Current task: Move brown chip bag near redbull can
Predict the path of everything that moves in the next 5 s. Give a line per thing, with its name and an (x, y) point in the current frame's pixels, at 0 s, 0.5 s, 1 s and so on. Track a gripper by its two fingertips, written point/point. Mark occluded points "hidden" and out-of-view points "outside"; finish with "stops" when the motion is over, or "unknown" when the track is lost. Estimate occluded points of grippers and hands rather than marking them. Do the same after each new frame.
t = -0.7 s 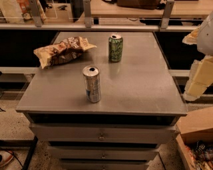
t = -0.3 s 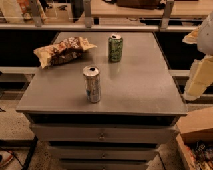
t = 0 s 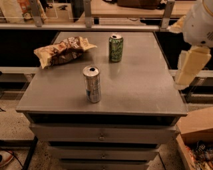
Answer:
robot gripper: (179, 88)/(168, 29) (155, 68)/(135, 12) (139, 60)/(115, 5) (127, 59)/(102, 2) (115, 56)/(94, 1) (103, 52)/(81, 1) (97, 54)/(75, 5) (94, 57)/(74, 12) (91, 61)/(73, 18) (91, 62)/(75, 22) (90, 61)/(77, 26)

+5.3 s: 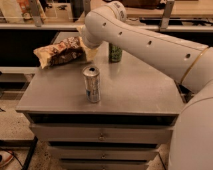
brown chip bag: (63, 52) (63, 51) (64, 50) (67, 50) (72, 51) (76, 53) (80, 55) (84, 56) (89, 59) (92, 63) (95, 65)
green soda can: (116, 48) (116, 48) (116, 48) (116, 48) (116, 48) (116, 48) (117, 48) (118, 48) (121, 49) (125, 50) (129, 51)
robot gripper: (89, 61)/(78, 28) (86, 51)/(82, 38) (85, 47)/(83, 40) (86, 45)/(85, 40) (90, 45)/(89, 41) (94, 46)/(93, 41) (99, 47)/(98, 43) (104, 49)/(103, 45) (108, 51)/(107, 47) (113, 55)/(112, 51) (117, 59)/(116, 55)

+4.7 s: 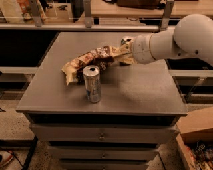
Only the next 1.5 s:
brown chip bag: (93, 64) (96, 66) (98, 68) (100, 70)
green soda can: (127, 50) (130, 51) (133, 51) (135, 51)
robot gripper: (114, 57)/(113, 53) (118, 60)/(117, 56) (122, 63)/(121, 59) (124, 65)/(123, 61)

